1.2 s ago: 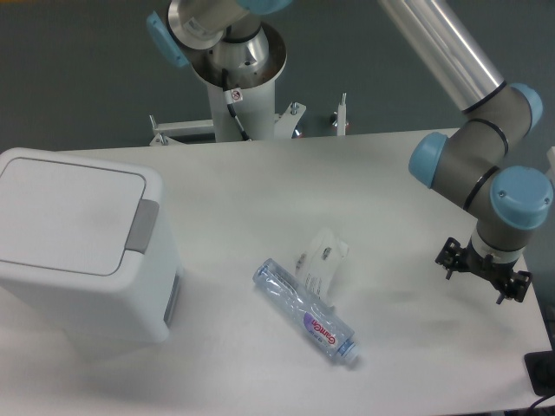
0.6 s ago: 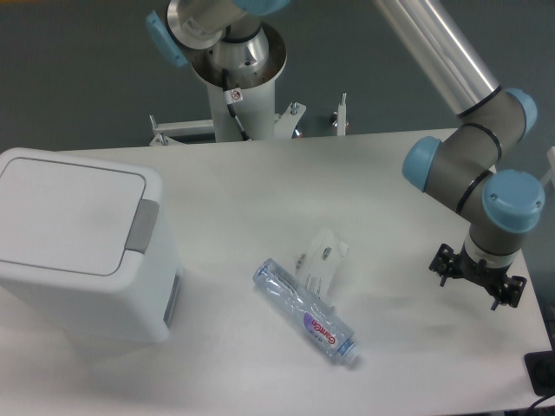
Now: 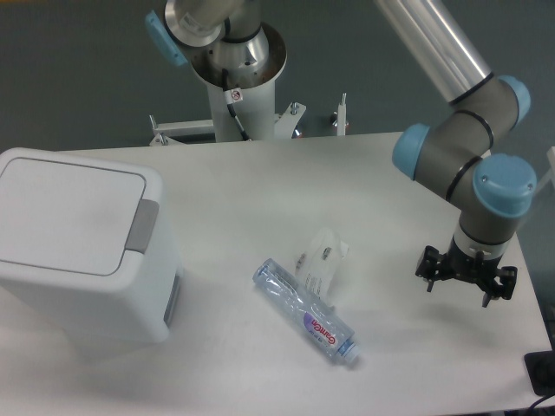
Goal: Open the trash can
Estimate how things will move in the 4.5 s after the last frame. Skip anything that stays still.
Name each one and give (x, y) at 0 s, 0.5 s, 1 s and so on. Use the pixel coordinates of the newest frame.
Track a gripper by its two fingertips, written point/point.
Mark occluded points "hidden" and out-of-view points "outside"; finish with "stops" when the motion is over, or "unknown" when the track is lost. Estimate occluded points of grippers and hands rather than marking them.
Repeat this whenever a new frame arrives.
white trash can lid: (69, 216) (69, 216) (69, 216) (69, 216) (69, 216) (69, 216) (38, 185) (13, 165) (10, 182) (10, 182)
gripper: (486, 300)/(434, 287) (461, 300)/(406, 292) (385, 280)/(329, 275) (286, 273)/(224, 269) (233, 246)/(168, 239) (221, 230)/(157, 221) (219, 235)/(156, 226) (218, 234)/(155, 225) (256, 241)/(190, 235) (416, 278)/(359, 272)

